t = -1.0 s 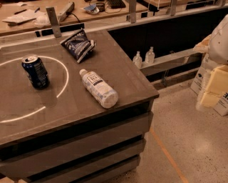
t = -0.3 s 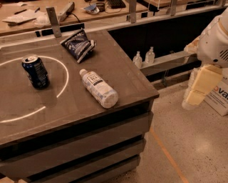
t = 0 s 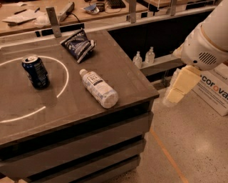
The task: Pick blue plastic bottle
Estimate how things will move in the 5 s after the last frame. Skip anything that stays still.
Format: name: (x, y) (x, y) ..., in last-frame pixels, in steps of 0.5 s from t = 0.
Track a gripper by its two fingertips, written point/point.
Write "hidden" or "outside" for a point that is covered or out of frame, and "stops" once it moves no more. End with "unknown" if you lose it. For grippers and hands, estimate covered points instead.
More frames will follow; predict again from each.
plastic bottle with blue and white label: (100, 89) (100, 89) (100, 89) (100, 89) (100, 89) (100, 89) (100, 89) (100, 89) (100, 89) (101, 88) (101, 79)
robot gripper: (168, 104)/(174, 54) (143, 95)/(162, 56) (135, 93)/(155, 57) (126, 92)/(146, 57) (109, 89)/(131, 58) (94, 89)/(119, 59) (84, 92)/(116, 64) (80, 94)/(112, 70) (88, 95)/(106, 79) (92, 93)/(107, 80) (93, 85)/(106, 73)

